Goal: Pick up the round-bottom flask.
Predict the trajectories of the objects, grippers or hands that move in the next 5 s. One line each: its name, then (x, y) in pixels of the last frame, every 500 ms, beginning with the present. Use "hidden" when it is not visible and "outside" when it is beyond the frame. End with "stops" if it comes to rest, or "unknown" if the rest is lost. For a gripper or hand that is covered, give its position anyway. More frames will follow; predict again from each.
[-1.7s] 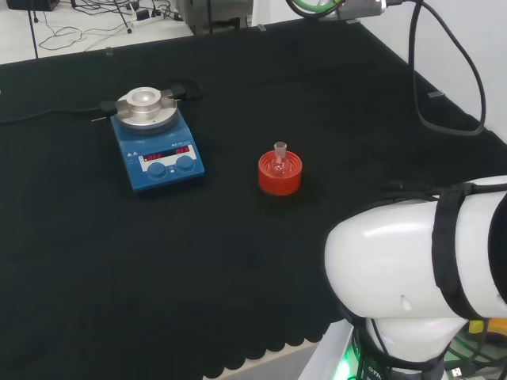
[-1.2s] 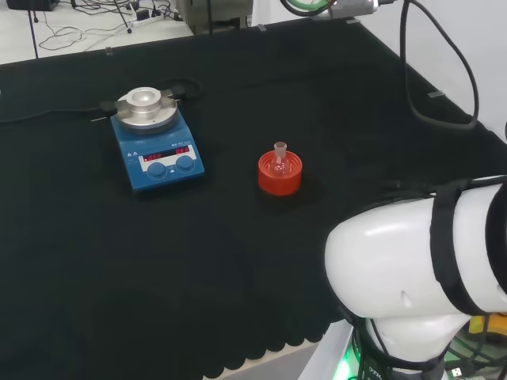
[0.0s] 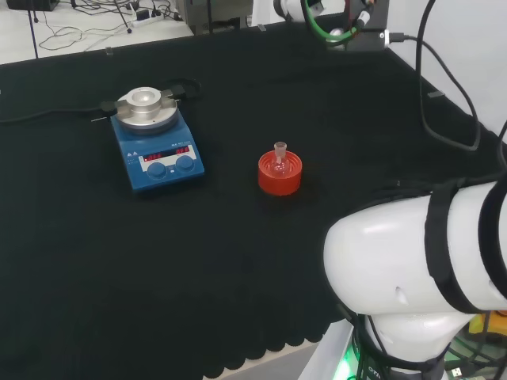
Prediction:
robot's hand: outside (300, 41) (301, 92) (302, 115) (294, 121) (285, 145) (284, 141) (281, 142) (279, 145) (279, 148) (279, 150)

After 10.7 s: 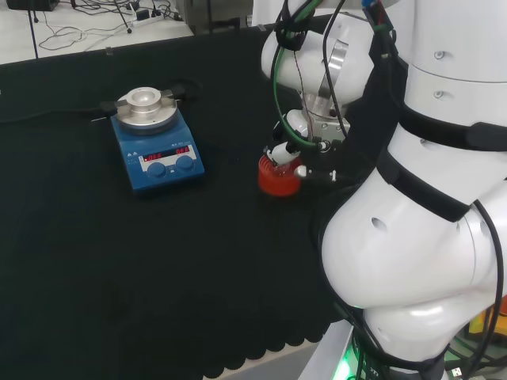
small glass round-bottom flask: (280, 161) (281, 161) (283, 161) (283, 161) (283, 161) (283, 161) (282, 161) (282, 161) (280, 159) (276, 151) (271, 139)
robot's hand: (277, 152) (274, 144) (282, 119) (302, 130) (299, 141) (294, 141) (288, 148) (284, 148) (285, 152) (279, 142) (274, 131)

